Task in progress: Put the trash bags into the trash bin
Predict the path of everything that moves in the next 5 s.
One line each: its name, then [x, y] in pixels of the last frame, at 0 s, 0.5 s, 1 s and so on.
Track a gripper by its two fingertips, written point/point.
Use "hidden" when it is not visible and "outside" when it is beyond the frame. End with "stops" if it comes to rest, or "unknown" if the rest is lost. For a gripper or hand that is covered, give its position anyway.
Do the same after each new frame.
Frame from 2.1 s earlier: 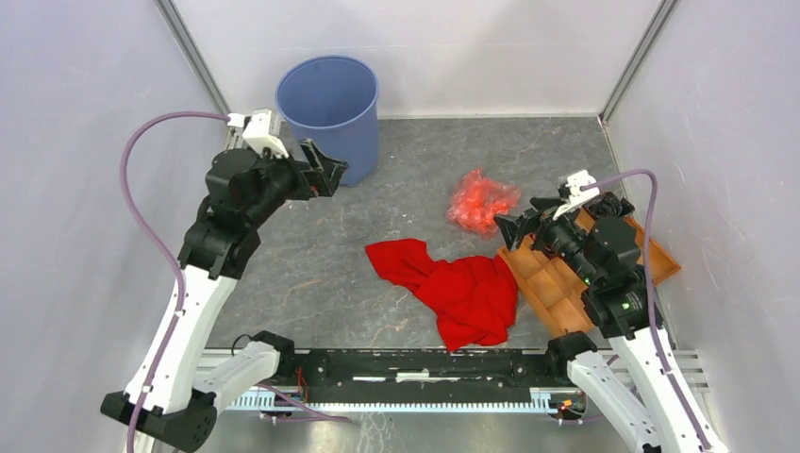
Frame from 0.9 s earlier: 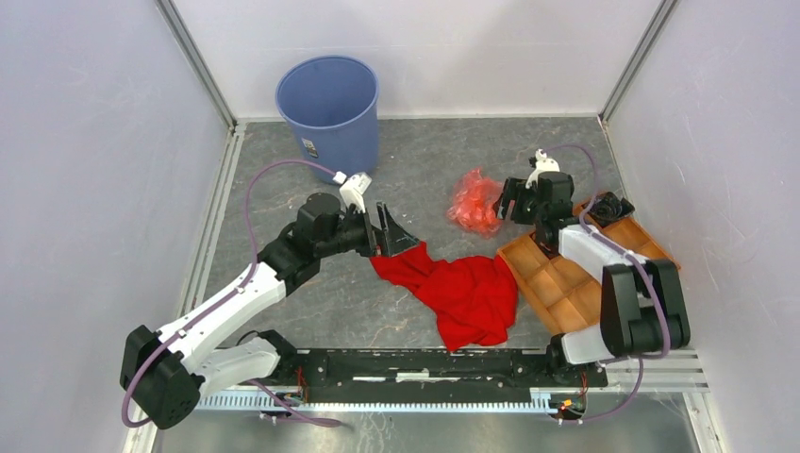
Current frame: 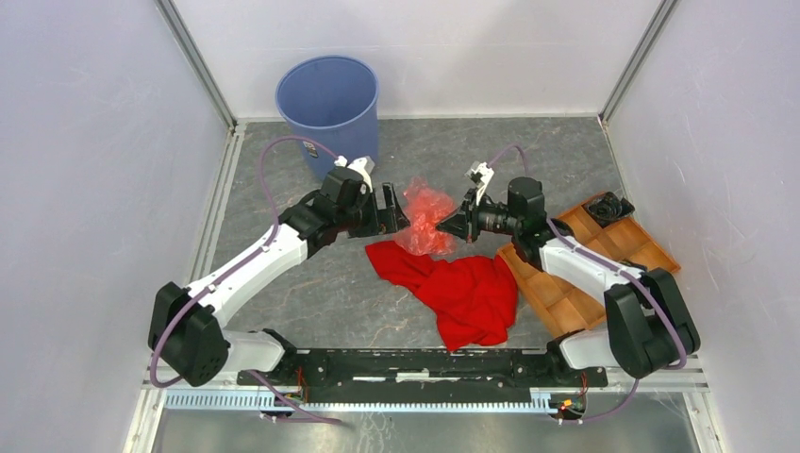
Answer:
translucent red trash bag: [426, 220] [424, 229] [412, 225] [393, 219] [381, 228] [375, 237] [376, 231] [376, 219] [386, 228] [386, 234] [388, 235]
robot's left gripper: [378, 228]/[408, 223] [395, 234]/[410, 231] [383, 211]/[383, 211] [367, 207]/[367, 207] [362, 208]/[362, 208] [370, 217]/[370, 217] [372, 215]/[372, 215] [343, 198]/[366, 182] [316, 219]/[343, 206] [336, 219]/[354, 210] [344, 224]/[359, 215]
robot's right gripper: [436, 226]/[436, 226] [435, 232]/[435, 232] [440, 218]/[441, 218] [440, 228]/[459, 213] [431, 238]/[455, 213] [373, 280]/[394, 249] [371, 246]/[388, 232] [394, 223]/[394, 223] [411, 232]/[411, 232] stops

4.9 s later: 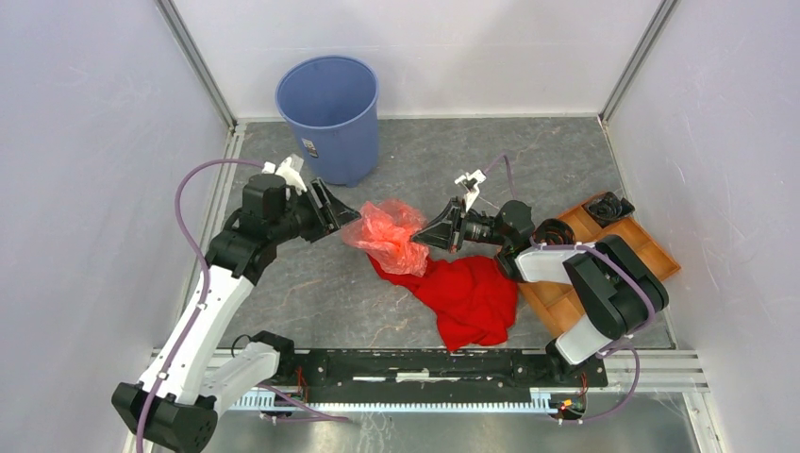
translucent red trash bag: [388, 235] [389, 234] [384, 232] [357, 222] [350, 234] [350, 233] [363, 239] [383, 238] [391, 241] [407, 219] [446, 110]
robot's left gripper: [343, 222]/[359, 214] [330, 234]/[351, 221] [350, 229]/[350, 229] [325, 189]/[325, 189] [339, 188]/[339, 188] [341, 188]/[341, 188] [318, 194]/[326, 192] [347, 219]/[373, 212] [371, 234]/[385, 230] [394, 215]/[394, 215] [371, 127]/[371, 127]
robot's right gripper: [411, 237]/[411, 237] [412, 235]/[412, 235] [414, 237]/[414, 237] [428, 230]/[449, 214] [387, 236]/[408, 207] [370, 232]/[394, 210] [390, 224]/[390, 224] [408, 223]/[408, 223] [411, 227]/[411, 227] [438, 208]/[438, 207] [491, 141]/[494, 139]

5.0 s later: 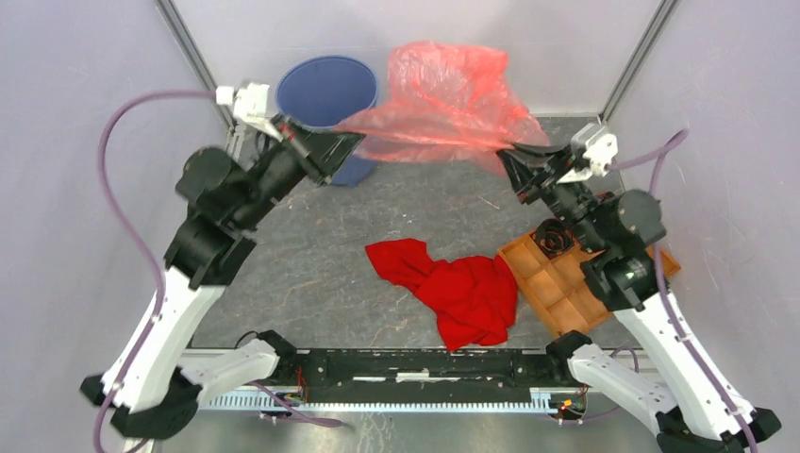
translucent red trash bag: [446, 109] [423, 213] [415, 211] [403, 210] [400, 212] [421, 210] [424, 210] [434, 205] [442, 191] stops
robot's left gripper: [369, 129]/[369, 129] [377, 243]/[377, 243] [384, 185]/[384, 185] [386, 182]/[386, 182] [384, 178]/[384, 178] [376, 224]/[404, 221] [397, 256]/[418, 252] [434, 182]/[458, 179] [398, 185]/[429, 192] [393, 247]/[419, 248] [419, 244]/[432, 243]
robot's right gripper: [491, 142]/[494, 140] [457, 242]/[466, 235] [444, 220]/[470, 192] [419, 222]/[445, 194] [426, 193]/[426, 193] [451, 166]/[451, 166] [452, 159]/[452, 159] [467, 157]/[467, 157] [469, 164]/[469, 164] [462, 164]/[462, 164] [463, 167]/[463, 167]

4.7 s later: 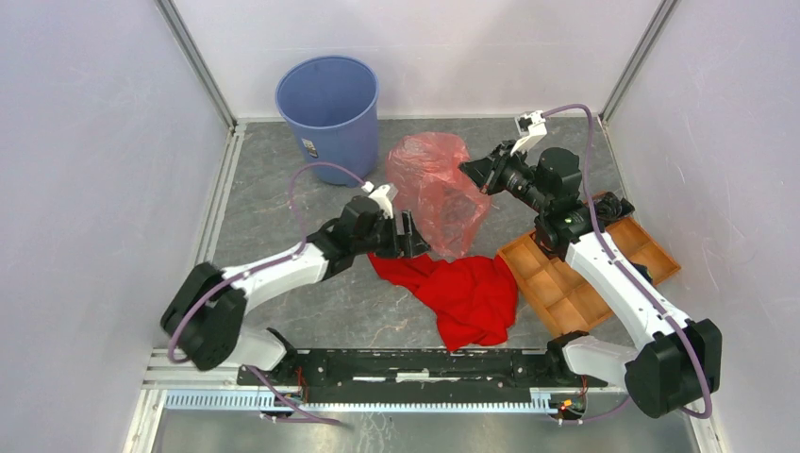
translucent red trash bag: [438, 191] [440, 198] [445, 145] [437, 159] [418, 174] [421, 172] [434, 205] [420, 202] [414, 206] [413, 225] [414, 231]
robot's left gripper: [406, 246]/[428, 246] [423, 243]/[425, 242] [411, 166]/[411, 166] [368, 118]/[368, 118] [366, 266]/[366, 266] [377, 148]/[377, 148] [369, 264]/[369, 264] [370, 186]/[370, 186] [410, 176]/[410, 176] [415, 170]/[415, 170] [423, 171]/[423, 171]
robot's right gripper: [461, 164]/[461, 164] [465, 176]/[465, 176] [487, 169]/[487, 169] [525, 120]/[525, 120] [476, 234]/[476, 234] [505, 138]/[505, 138] [474, 239]/[474, 239] [480, 184]/[480, 184] [432, 178]/[433, 177] [414, 203]/[428, 182] [401, 196]/[419, 180]

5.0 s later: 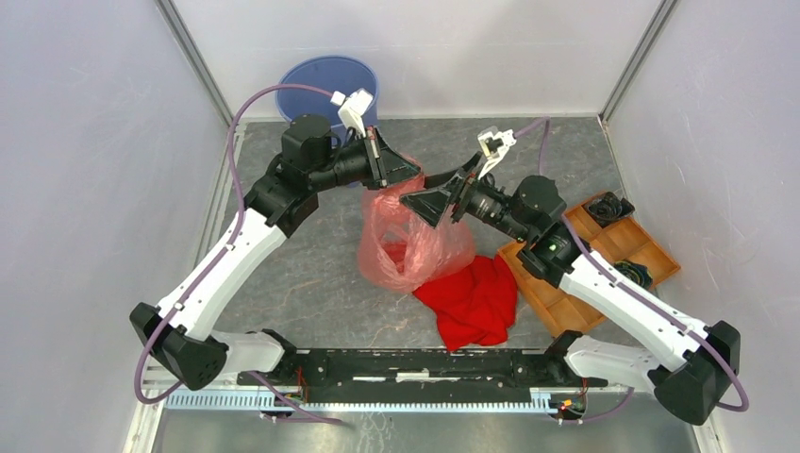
translucent red trash bag: [414, 231] [413, 223] [441, 214] [485, 215] [484, 227] [474, 231] [471, 231] [468, 231] [468, 231] [474, 226] [453, 146]
blue trash bin: [330, 116] [330, 116] [330, 116] [330, 116] [330, 116] [313, 128] [321, 148] [332, 170] [342, 191] stops
robot's left gripper: [423, 171]/[423, 171] [425, 173]/[426, 173] [338, 149]/[374, 144] [331, 108]/[369, 107] [347, 109]/[372, 112] [361, 123]/[365, 123] [381, 156]/[383, 157] [385, 186]/[388, 187] [393, 207]/[395, 208] [381, 183]/[407, 193] [330, 156]/[374, 165]
robot's right gripper: [401, 196]/[419, 180] [406, 180]/[406, 180] [457, 190]/[457, 190] [494, 189]/[494, 189] [485, 194]/[485, 194] [475, 198]/[475, 198] [470, 197]/[470, 197] [469, 197]/[469, 197] [469, 197]/[469, 197] [478, 192]/[478, 192] [461, 103]/[461, 103]

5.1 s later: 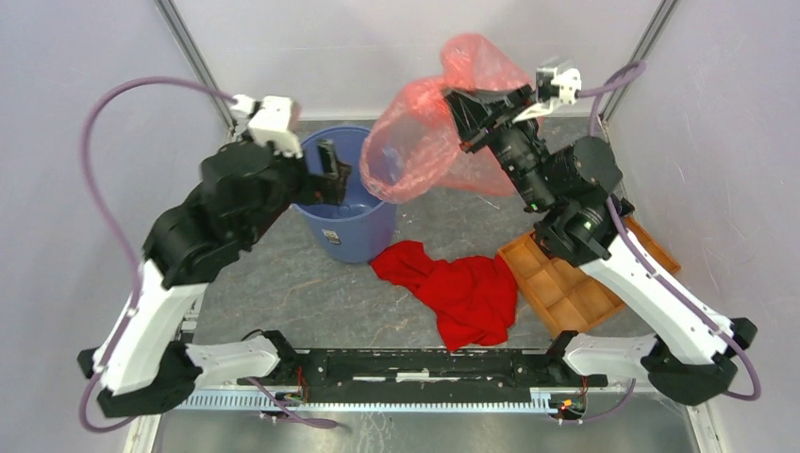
translucent red trash bag: [448, 124] [340, 107] [323, 144] [343, 154] [343, 181] [342, 195] [346, 210] [353, 184] [354, 177] [346, 173] [346, 172]
robot's left gripper: [307, 159]/[351, 165] [239, 200]/[280, 190] [245, 202]/[285, 192] [288, 165]/[329, 157] [278, 145]/[323, 137] [312, 84]/[340, 78] [338, 177]/[355, 177] [331, 181]/[350, 177] [294, 148]/[328, 138] [302, 148]/[334, 145] [306, 159]/[336, 158]
robot's right gripper: [444, 82]/[444, 82] [351, 57]/[351, 57] [374, 106]/[374, 106] [396, 116]/[396, 116] [355, 170]/[355, 170] [360, 203]/[360, 203] [354, 180]/[354, 180] [359, 150]/[359, 150] [364, 145]/[364, 145] [347, 133]/[347, 133] [345, 130]/[345, 130]

